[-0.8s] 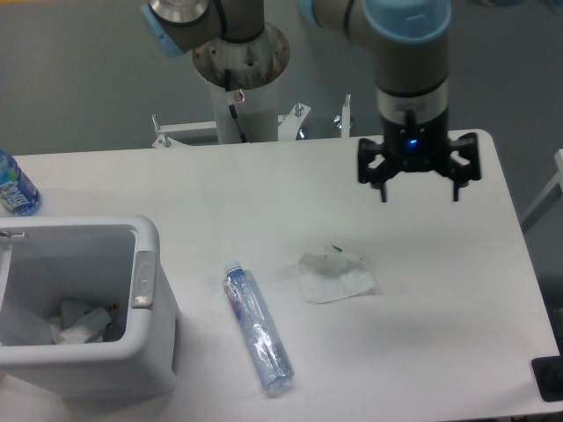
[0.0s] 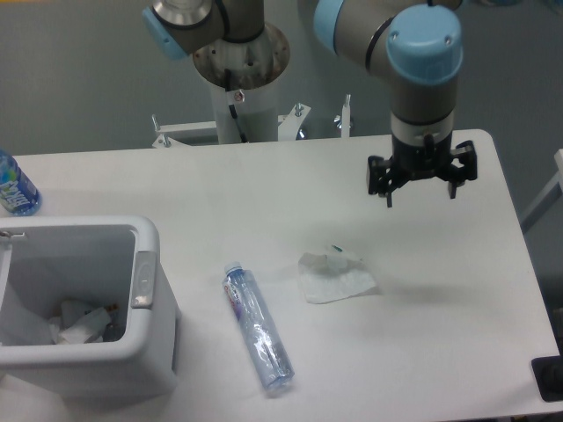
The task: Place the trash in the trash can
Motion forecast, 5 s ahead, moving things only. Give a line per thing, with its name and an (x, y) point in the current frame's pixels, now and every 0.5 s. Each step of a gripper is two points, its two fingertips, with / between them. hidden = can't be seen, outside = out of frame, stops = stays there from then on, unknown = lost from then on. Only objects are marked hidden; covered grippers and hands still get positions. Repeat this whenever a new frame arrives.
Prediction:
crumpled white plastic wrapper: (336, 277) (336, 277) (336, 277) (336, 277) (327, 282) (358, 279) (364, 270) (246, 266) (82, 282) (85, 315) (91, 319)
gripper: (448, 194)/(390, 199) (400, 213)/(356, 236) (357, 253)/(318, 275) (343, 245)/(303, 266) (336, 251)/(329, 254) (363, 248)/(363, 248) (395, 246)/(395, 246) (291, 242)/(291, 242) (85, 257)/(80, 257) (111, 248)/(27, 239) (261, 283)/(194, 296)

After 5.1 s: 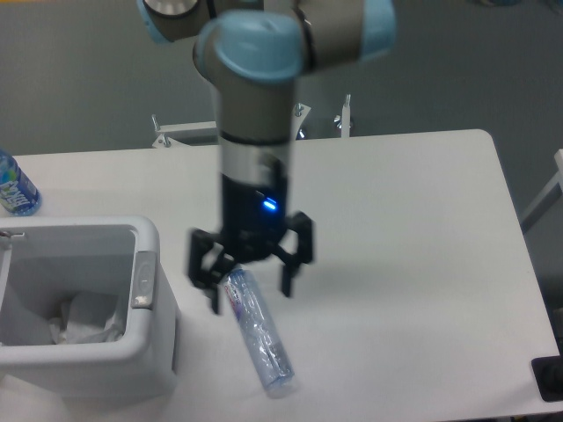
clear plastic bottle: (258, 328) (258, 328) (258, 328) (258, 328) (259, 328) (262, 325) (285, 324) (313, 324) (229, 296) (127, 301) (101, 298)
gripper: (287, 294)/(224, 310) (336, 326)/(279, 341) (326, 349)/(277, 362) (302, 360)/(254, 370) (302, 361)/(255, 371) (296, 363)/(265, 371) (311, 367)/(278, 375) (403, 363)/(359, 380) (277, 325)/(218, 333) (101, 355)/(19, 351) (173, 330)/(80, 330)

